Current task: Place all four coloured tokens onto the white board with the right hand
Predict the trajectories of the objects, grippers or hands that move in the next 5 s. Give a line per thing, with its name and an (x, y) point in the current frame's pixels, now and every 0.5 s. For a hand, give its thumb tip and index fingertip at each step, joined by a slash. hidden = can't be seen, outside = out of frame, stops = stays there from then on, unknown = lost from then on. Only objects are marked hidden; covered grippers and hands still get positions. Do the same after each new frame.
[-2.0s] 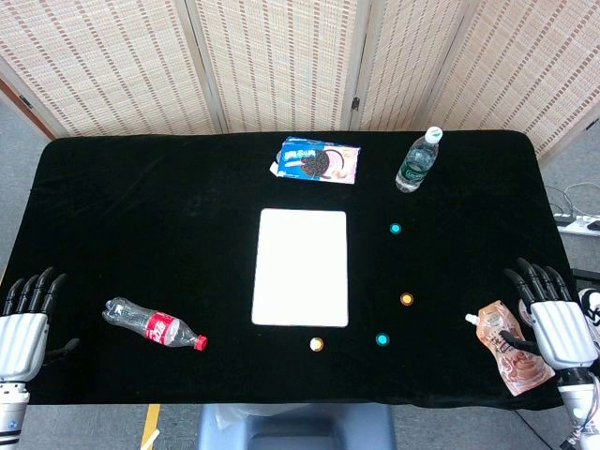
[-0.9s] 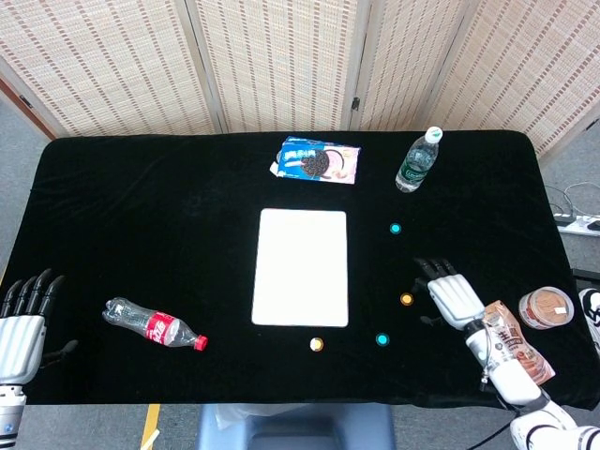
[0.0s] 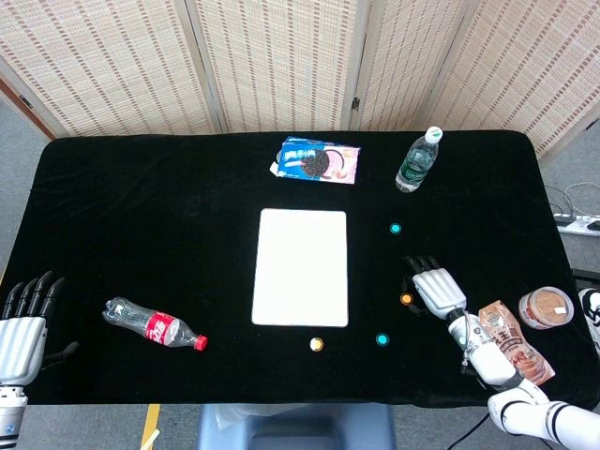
orange round token: (406, 299) (405, 298) (359, 296) (317, 298) (302, 298) stops
orange round token: (317, 344) (317, 344) (317, 344) (317, 344) (317, 344) (317, 344) (317, 344) (317, 344) (315, 343) (316, 327) (321, 294)
right robot hand: (410, 306)/(404, 291) (409, 305)/(404, 291) (364, 304)/(356, 289) (322, 305)/(313, 291) (318, 316)/(297, 292) (337, 343)/(319, 328) (331, 352)/(313, 336) (323, 351)/(310, 338) (320, 349)/(308, 337) (322, 334)/(310, 323) (325, 302)/(315, 289)

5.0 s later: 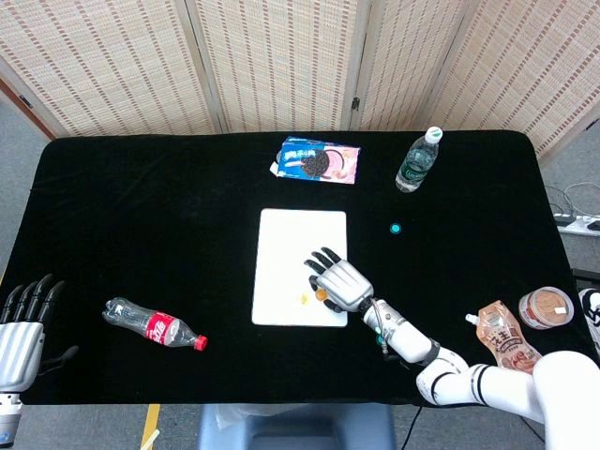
teal round token: (382, 339) hidden (382, 339) (382, 339) (382, 339) (382, 339) (382, 339) (382, 339) (377, 317) (338, 283) (309, 269)
right robot hand: (325, 302)/(315, 289) (324, 305)/(314, 291) (327, 305)/(308, 284) (379, 319)/(367, 303) (395, 348)/(381, 329) (391, 349)/(379, 332) (388, 347)/(379, 332) (387, 346)/(379, 333) (381, 324)/(373, 310) (342, 290)/(333, 277) (312, 276)/(304, 263)

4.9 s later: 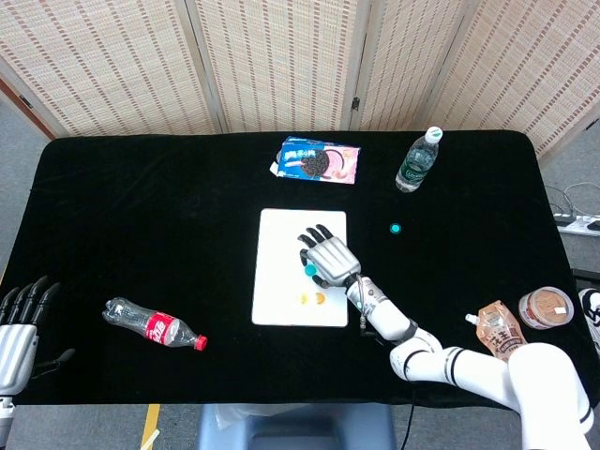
teal round token: (396, 228) (396, 228) (396, 228) hidden (396, 228) (394, 228) (386, 231) (358, 249) (324, 268) (320, 267) (319, 267)
left robot hand: (73, 352)/(59, 284) (73, 352)/(59, 285) (76, 351)/(62, 284) (81, 350)/(69, 284) stops
right robot hand: (314, 278)/(306, 264) (306, 271)/(295, 257) (337, 249)/(324, 221) (388, 233)/(382, 209) (397, 236)/(394, 219) (395, 236)/(392, 221) (388, 239)/(385, 224) (362, 256)/(355, 242) (330, 274)/(321, 262) (325, 273)/(316, 261) (330, 265)/(315, 242)

